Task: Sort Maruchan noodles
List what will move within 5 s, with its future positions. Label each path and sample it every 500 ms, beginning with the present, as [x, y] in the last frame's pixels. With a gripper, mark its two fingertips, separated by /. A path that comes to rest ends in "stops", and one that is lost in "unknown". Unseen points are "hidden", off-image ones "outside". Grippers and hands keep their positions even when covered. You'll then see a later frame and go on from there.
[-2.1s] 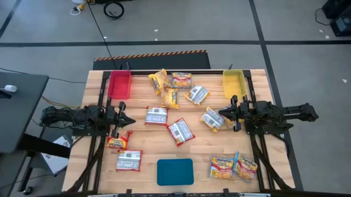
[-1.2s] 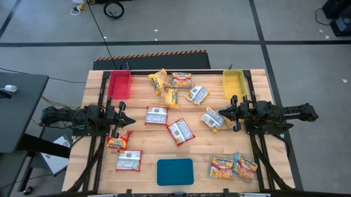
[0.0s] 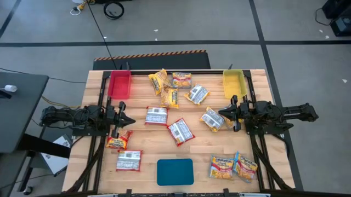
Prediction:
red noodle packet: [129, 160] [129, 160] [129, 160] [129, 160] [129, 160] [129, 160] [129, 160] [130, 160] [134, 158] [137, 156] [141, 138]
robot's left gripper: [136, 121]/[136, 122] [135, 123]/[134, 123] [137, 127]/[137, 127] [136, 156]/[136, 156] [131, 171]/[131, 172] [137, 156]/[137, 163] [138, 155]/[137, 163] [138, 158]/[138, 160] [137, 157]/[137, 157] [144, 153]/[144, 153] [146, 144]/[146, 144]

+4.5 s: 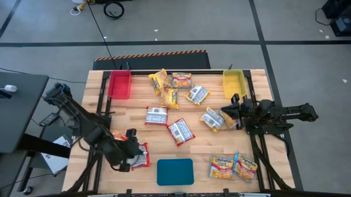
red noodle packet: [137, 156] [141, 138] [145, 121] [149, 103] [149, 105] [150, 106] [153, 113] [157, 121] [158, 134] [150, 164] [160, 174]
robot's left gripper: [144, 153]/[144, 153] [146, 144]/[146, 144] [148, 114]/[148, 114] [146, 97]/[146, 97] [146, 96]/[146, 96] [147, 99]/[147, 99] [147, 103]/[147, 103] [141, 106]/[143, 112] [136, 141]/[135, 149] [135, 159]/[132, 167] [134, 163]/[130, 171]
robot's right gripper: [221, 109]/[221, 108] [223, 108]/[222, 107] [184, 131]/[184, 130] [160, 140]/[164, 132] [146, 128]/[155, 119] [148, 112]/[159, 106] [150, 111]/[155, 108] [157, 115]/[162, 112] [160, 140]/[165, 137] [150, 173]/[153, 169] [161, 179]/[164, 176]

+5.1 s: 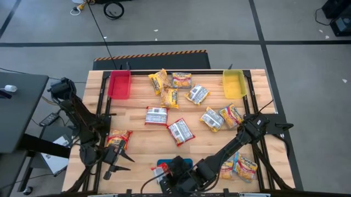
red noodle packet: [163, 175] [167, 171] [171, 167] [171, 162] [168, 160] [167, 160] [165, 158] [164, 156] stops
teal plastic bin: [175, 172] [175, 171] [175, 171] [174, 168] [174, 165] [174, 164] [174, 159] [174, 155] stops
robot's left gripper: [135, 162]/[131, 170] [140, 160]/[138, 168] [145, 168]/[142, 175] [153, 171]/[150, 178] [156, 171]/[153, 178] [154, 164]/[152, 171] [162, 172]/[159, 179] [155, 165]/[153, 172] [159, 159]/[158, 166] [159, 160]/[158, 167] [156, 161]/[155, 168]
robot's right gripper: [164, 179]/[168, 177] [169, 175]/[174, 173] [174, 167]/[178, 166] [171, 161]/[175, 160] [169, 158]/[173, 157] [168, 161]/[172, 159] [165, 154]/[169, 152] [165, 156]/[169, 155] [161, 156]/[167, 154] [157, 160]/[165, 156] [159, 157]/[165, 150]

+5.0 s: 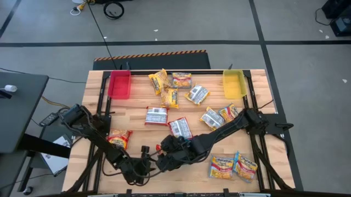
red noodle packet: [156, 115] [156, 115] [156, 115] [156, 115] [156, 115] [157, 115] [156, 115] [151, 120] [149, 127] [147, 132] [146, 134]
teal plastic bin: [175, 154] [176, 158] [177, 161] stops
robot's left gripper: [156, 161]/[155, 168] [151, 156]/[151, 163] [160, 153]/[160, 160] [149, 149]/[149, 156] [152, 121]/[153, 129] [155, 116]/[156, 124] [152, 121]/[152, 122] [143, 123]/[143, 124] [145, 129]/[145, 129] [146, 133]/[146, 134] [146, 134]/[146, 135]
robot's right gripper: [159, 157]/[165, 150] [174, 162]/[174, 153] [167, 166]/[167, 156] [170, 163]/[170, 153] [179, 166]/[181, 156] [183, 174]/[186, 164] [183, 175]/[186, 164] [170, 166]/[172, 156] [154, 153]/[155, 141] [148, 137]/[148, 125] [150, 136]/[148, 126]

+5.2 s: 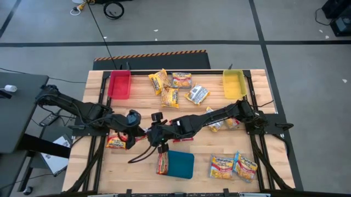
red noodle packet: [162, 161] [162, 161] [162, 160] [160, 161] [158, 161] [156, 161] stops
red noodle packet: [146, 134] [156, 147] [166, 160] [168, 164] [166, 165] [165, 166] [164, 163] stops
teal plastic bin: [176, 164] [176, 164] [176, 164] [174, 164] [172, 164] [170, 165] [169, 164] [168, 164] [168, 164] [169, 161] [169, 161]
robot's left gripper: [146, 134]/[146, 135] [135, 129]/[134, 132] [134, 152]/[133, 155] [139, 160]/[138, 163] [142, 164]/[141, 167] [146, 159]/[145, 162] [146, 159]/[145, 162] [143, 157]/[142, 160] [147, 161]/[146, 162] [151, 162]/[151, 163] [144, 163]/[144, 164]
robot's right gripper: [150, 136]/[148, 129] [155, 140]/[155, 137] [172, 161]/[171, 158] [174, 167]/[172, 165] [171, 170]/[168, 169] [167, 166]/[163, 164] [168, 162]/[162, 158] [179, 165]/[177, 158] [176, 165]/[176, 158] [166, 161]/[165, 155] [169, 141]/[172, 134]

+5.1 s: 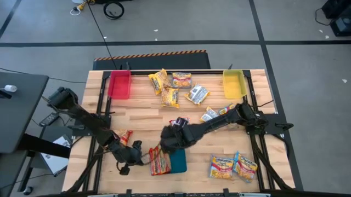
red noodle packet: [181, 130] [181, 130] [181, 130] [181, 130] [181, 130] [177, 131] [173, 131] [165, 125] [163, 126] [154, 137] [166, 163]
robot's left gripper: [143, 165]/[142, 166] [142, 165]/[141, 166] [140, 166]/[140, 167] [143, 163]/[142, 164] [145, 162]/[145, 164] [144, 165]/[144, 166] [144, 165]/[143, 166] [145, 161]/[145, 162] [142, 157]/[142, 158] [142, 151]/[142, 152] [142, 152]/[141, 153]
robot's right gripper: [169, 137]/[172, 130] [178, 129]/[185, 125] [193, 129]/[200, 123] [193, 134]/[200, 130] [187, 132]/[194, 130] [184, 133]/[190, 131] [179, 134]/[182, 133] [169, 126]/[169, 126] [169, 129]/[168, 129] [160, 138]/[160, 137] [174, 157]/[174, 156]

